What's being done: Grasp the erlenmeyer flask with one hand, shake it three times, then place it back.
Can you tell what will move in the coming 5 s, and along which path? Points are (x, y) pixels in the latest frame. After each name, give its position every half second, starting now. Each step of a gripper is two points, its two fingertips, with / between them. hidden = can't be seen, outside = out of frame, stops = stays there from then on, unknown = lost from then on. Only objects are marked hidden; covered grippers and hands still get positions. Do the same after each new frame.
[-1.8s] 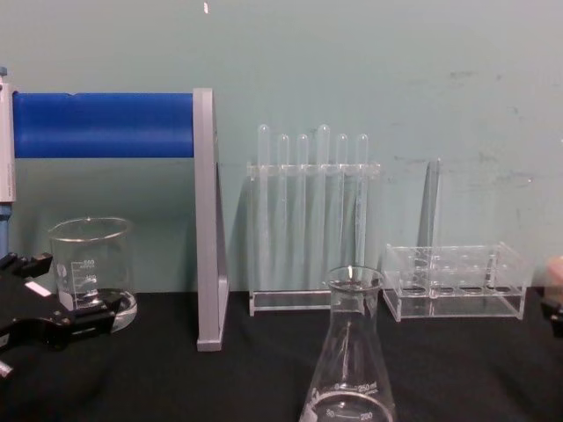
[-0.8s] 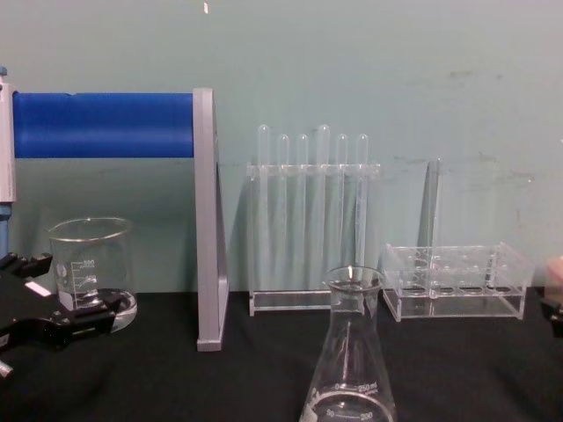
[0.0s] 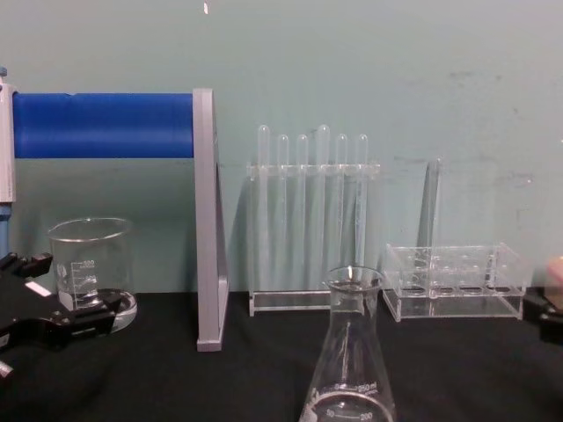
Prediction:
glass erlenmeyer flask: (350, 376) (350, 376) (350, 376) (350, 376) (350, 376) (350, 376) (350, 376) (352, 375) (358, 368) (371, 321) (384, 251)
right gripper: (526, 307)/(561, 281) (458, 325)/(507, 294) (391, 343)/(451, 307) (351, 342)/(412, 304) (326, 332)/(387, 296) (315, 323)/(372, 292) (315, 320)/(366, 292) (318, 316)/(359, 293) (327, 306)/(359, 290) (340, 256)/(372, 241) (353, 182)/(387, 171)

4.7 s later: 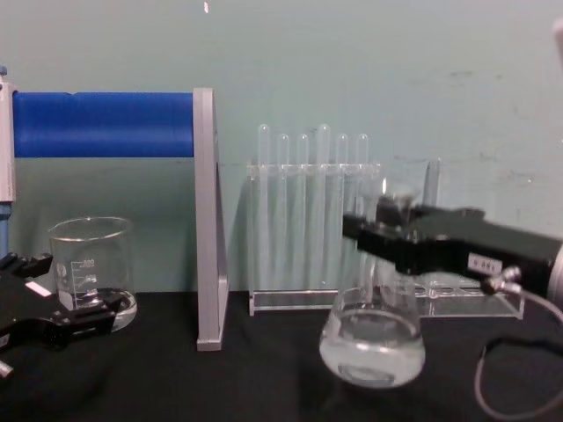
glass erlenmeyer flask: (377, 293) (387, 236) (388, 231) (376, 239) (300, 262) (230, 285) (236, 284) (323, 251) (409, 232) (463, 221) (428, 226)
right gripper: (347, 226)/(380, 211) (356, 166)/(391, 156) (358, 160)/(393, 150) (347, 169)/(382, 159) (264, 188)/(302, 175) (187, 205)/(230, 189) (193, 204)/(236, 188) (288, 178)/(326, 168) (379, 163)/(415, 154) (438, 154)/(473, 147) (403, 157)/(439, 150)

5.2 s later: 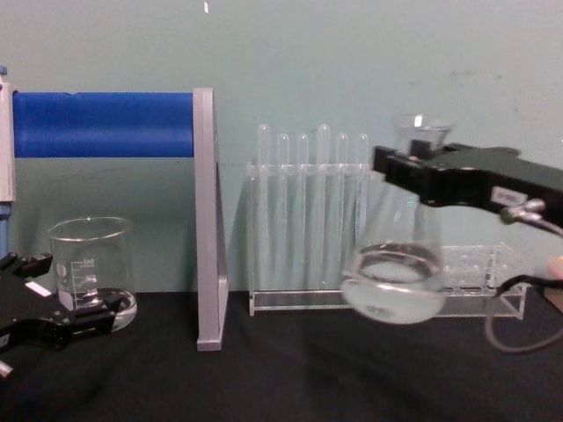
glass erlenmeyer flask: (403, 229) (307, 245) (252, 279) (274, 272) (355, 239) (434, 223) (469, 223) (404, 238) (313, 266) (224, 302) (232, 298)
right gripper: (376, 158)/(413, 151) (276, 168)/(316, 159) (211, 198)/(254, 184) (234, 194)/(275, 181) (323, 168)/(360, 158) (406, 154)/(441, 146) (443, 155)/(479, 148) (377, 166)/(414, 159) (278, 190)/(317, 179) (179, 220)/(223, 203) (186, 216)/(230, 200)

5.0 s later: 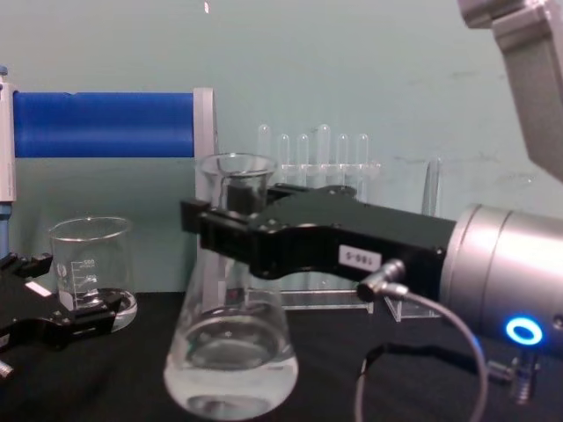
glass erlenmeyer flask: (232, 298) (335, 248) (440, 227) (442, 226) (417, 229) (393, 232) (359, 252) (349, 270) (343, 301) (333, 331) (327, 353)
right gripper: (186, 216)/(230, 200) (301, 175)/(339, 164) (411, 159)/(447, 150) (413, 157)/(449, 148) (388, 160)/(424, 150) (363, 162)/(399, 152) (325, 180)/(361, 169) (315, 199)/(351, 186) (309, 230)/(345, 215) (298, 262)/(334, 245) (292, 287)/(328, 270)

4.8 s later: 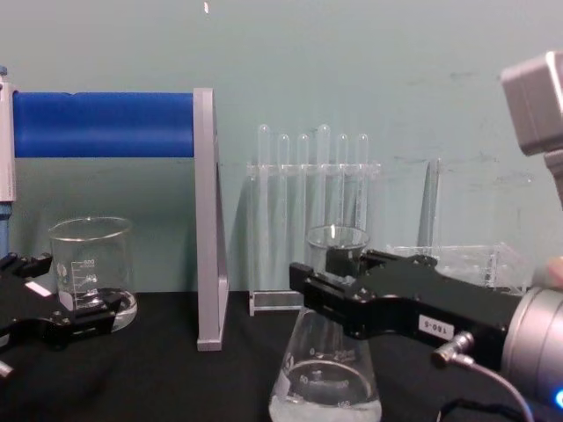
glass erlenmeyer flask: (329, 345) (324, 367) (323, 380) (322, 391) (319, 395) (315, 395) stops
right gripper: (294, 277)/(329, 260) (289, 302)/(325, 285) (287, 317)/(323, 300) (285, 330)/(321, 312) (283, 334)/(323, 315) (276, 336)/(329, 310) (268, 339)/(338, 306) (275, 348)/(342, 309) (313, 370)/(374, 321) (371, 367)/(431, 320) (412, 325)/(480, 293)

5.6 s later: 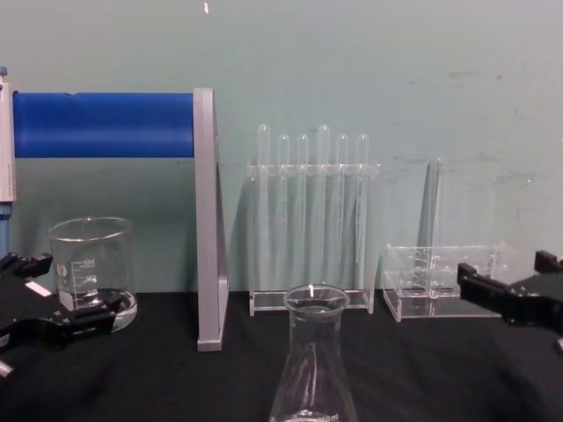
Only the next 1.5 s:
right gripper: (462, 274)/(539, 261) (461, 286)/(538, 272) (460, 294)/(537, 279) (460, 294)/(537, 279)

